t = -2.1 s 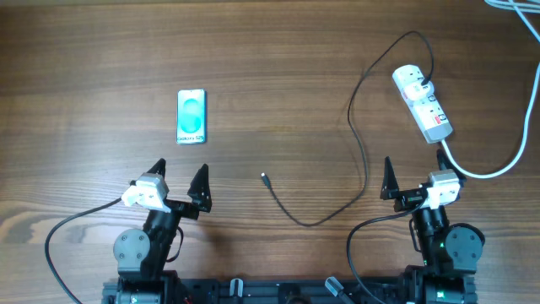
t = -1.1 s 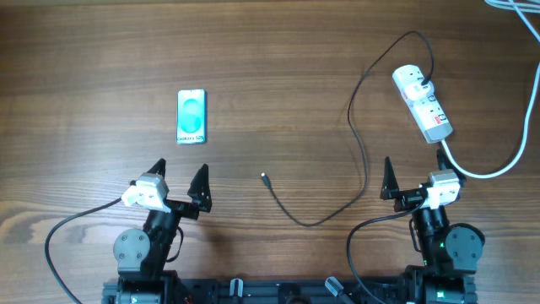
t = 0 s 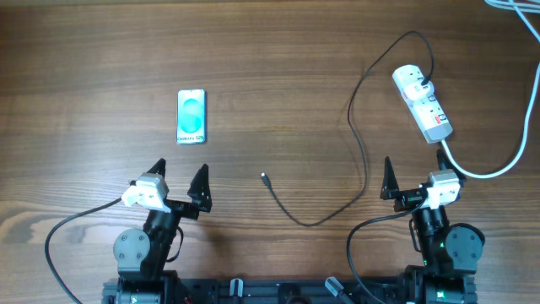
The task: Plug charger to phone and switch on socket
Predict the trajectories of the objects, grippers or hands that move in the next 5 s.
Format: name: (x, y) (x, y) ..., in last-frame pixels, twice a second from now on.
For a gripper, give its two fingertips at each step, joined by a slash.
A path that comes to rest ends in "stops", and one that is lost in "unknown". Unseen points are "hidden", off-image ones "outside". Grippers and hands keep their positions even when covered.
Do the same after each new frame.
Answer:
robot's left gripper: (165, 160)/(205, 165) (164, 163)/(203, 167) (151, 122)/(195, 114) (179, 141)/(212, 119) (183, 141)/(217, 120) (194, 140)/(228, 122) (194, 150)/(227, 133) (195, 151)/(228, 134) (179, 161)/(215, 145) (171, 120)/(206, 109) (180, 140)/(211, 131)

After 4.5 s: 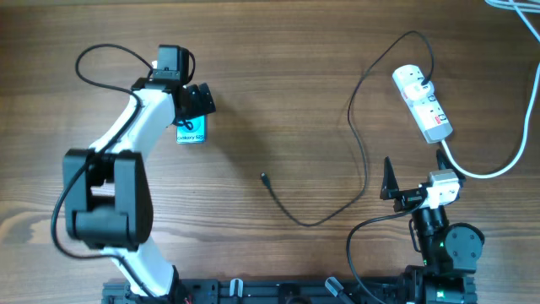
blue-screen Galaxy phone: (192, 117) (192, 117) (192, 117) (196, 117) (196, 117) (194, 117) (194, 131) (196, 140) (200, 140) stops
robot's left gripper: (169, 117)/(206, 106) (179, 138)/(210, 129) (180, 128)/(215, 116) (183, 123)/(216, 113) (183, 123)/(217, 112) (183, 126)/(213, 116) (186, 160)/(216, 151) (186, 151)/(222, 140) (201, 163)/(237, 151) (204, 159)/(240, 147) (194, 160)/(228, 144)

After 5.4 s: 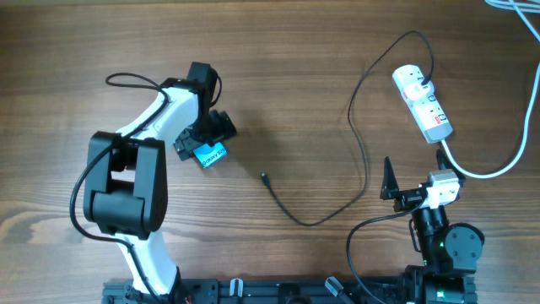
blue-screen Galaxy phone: (200, 141) (199, 141) (199, 142) (200, 143) (210, 141) (211, 140) (210, 141) (209, 144) (211, 144) (220, 148) (230, 153)
robot's left gripper: (192, 156)/(227, 140) (180, 152)/(212, 131) (183, 148)/(210, 130) (190, 145)/(215, 130) (199, 143)/(226, 129) (201, 146)/(227, 133) (199, 168)/(227, 157) (197, 155)/(232, 140) (199, 146)/(223, 135) (219, 150)/(242, 142) (227, 155)/(251, 148)
robot's right gripper: (387, 158)/(435, 151) (387, 158)/(435, 151) (370, 167)/(416, 148) (372, 118)/(412, 92) (285, 141)/(310, 129) (255, 165)/(280, 158) (241, 182)/(265, 173) (241, 182)/(266, 173) (240, 179)/(265, 169) (232, 165)/(256, 154) (230, 167)/(245, 165)

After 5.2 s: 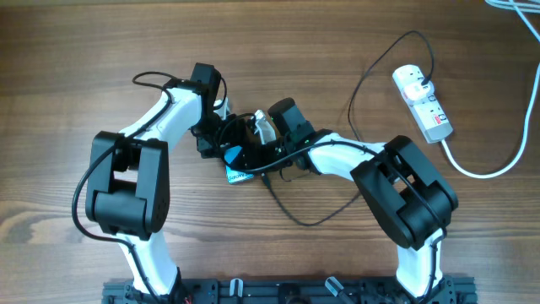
blue-screen Galaxy phone: (234, 155) (232, 155) (229, 156) (233, 158) (290, 158) (312, 165) (315, 167) (314, 167) (314, 167) (317, 168) (307, 157)
robot's left gripper: (227, 155)/(251, 147) (221, 156)/(254, 144) (221, 156)/(254, 144) (221, 155)/(254, 144) (216, 144)/(246, 127) (215, 144)/(246, 127) (215, 144)/(246, 127) (215, 145)/(245, 128) (214, 145)/(245, 128) (214, 145)/(245, 128) (236, 133)/(260, 117)
robot's right gripper: (230, 167)/(242, 165) (236, 164)/(239, 163) (236, 164)/(237, 164) (237, 164)/(237, 164) (301, 168)/(302, 168) (319, 175)/(320, 175) (321, 177)/(322, 177) (317, 176)/(321, 175) (315, 169)/(319, 168) (319, 175)/(324, 173) (308, 164)/(309, 164)

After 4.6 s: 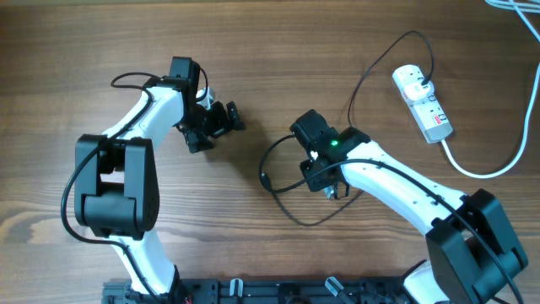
blue-screen Galaxy phone: (318, 168) (305, 155) (281, 124) (262, 108) (253, 97) (247, 86) (245, 83) (242, 76) (240, 74) (240, 74) (233, 112)
robot's left gripper: (214, 145)/(245, 128) (243, 127)/(262, 111) (242, 110)/(240, 100) (239, 97)/(235, 98) (227, 90)/(225, 84) (243, 78)/(247, 72) (252, 66)/(252, 64) (260, 65)/(259, 64) (260, 66)/(260, 65) (260, 65)/(260, 65) (240, 112)/(241, 111)
robot's right gripper: (321, 175)/(322, 174) (304, 161)/(305, 160) (284, 130)/(284, 130) (273, 112)/(273, 112) (259, 106)/(259, 106) (254, 93)/(254, 94) (254, 92)/(254, 92) (248, 90)/(248, 90) (248, 87)/(248, 87) (248, 89)/(249, 89) (274, 119)/(290, 120)

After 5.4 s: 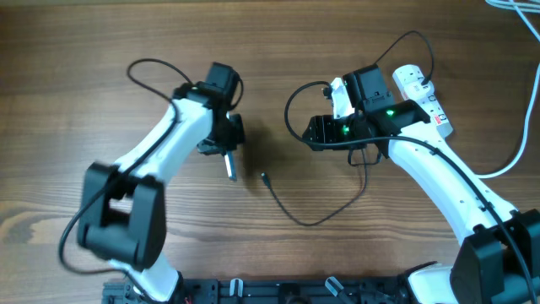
blue-screen Galaxy phone: (226, 150) (227, 155) (227, 157) (227, 159) (227, 158) (225, 150) (224, 142) (223, 136) stops
black charger cable: (359, 142) (359, 142) (359, 142) (359, 142) (359, 142) (360, 140) (360, 139) (362, 137) (365, 134) (368, 130) (370, 127)
robot's left gripper: (229, 148)/(230, 148) (228, 153)/(229, 153) (228, 154)/(229, 153) (227, 155)/(228, 155) (228, 157)/(229, 156) (234, 113)/(235, 112) (231, 128)/(232, 127) (230, 132)/(231, 131) stops
robot's right gripper: (304, 138)/(328, 137) (305, 138)/(328, 137) (305, 138)/(329, 137) (305, 138)/(329, 137) (305, 137)/(328, 136) (289, 161)/(311, 153) (277, 201)/(298, 186) (281, 194)/(305, 177) (299, 176)/(326, 164) (305, 171)/(336, 160) (296, 167)/(331, 155)

